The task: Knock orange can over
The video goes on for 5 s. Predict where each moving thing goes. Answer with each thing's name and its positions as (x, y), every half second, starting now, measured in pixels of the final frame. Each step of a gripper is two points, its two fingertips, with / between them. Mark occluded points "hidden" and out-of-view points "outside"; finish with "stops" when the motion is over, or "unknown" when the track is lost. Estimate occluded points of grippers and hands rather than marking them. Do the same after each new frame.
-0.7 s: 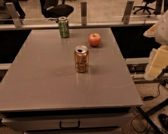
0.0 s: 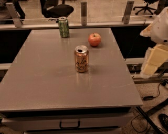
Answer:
orange LaCroix can: (82, 59) (82, 59) (82, 59) (82, 59) (82, 59) (82, 59) (82, 58) (82, 57) (82, 56) (86, 54) (89, 54)
robot gripper: (144, 76)/(141, 34) (126, 72)/(127, 36) (110, 69)/(113, 37) (98, 66)/(100, 36) (89, 66)/(90, 37) (84, 68)/(84, 40) (81, 66)/(82, 41) (80, 62)/(80, 43) (78, 59)/(79, 44) (82, 58)/(81, 44) (86, 59)/(83, 46)

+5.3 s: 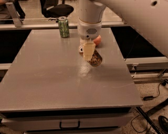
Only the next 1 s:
orange LaCroix can: (91, 55) (92, 58) (92, 60)
robot gripper: (87, 60)/(85, 47) (88, 63)/(85, 51) (88, 65)/(85, 53)

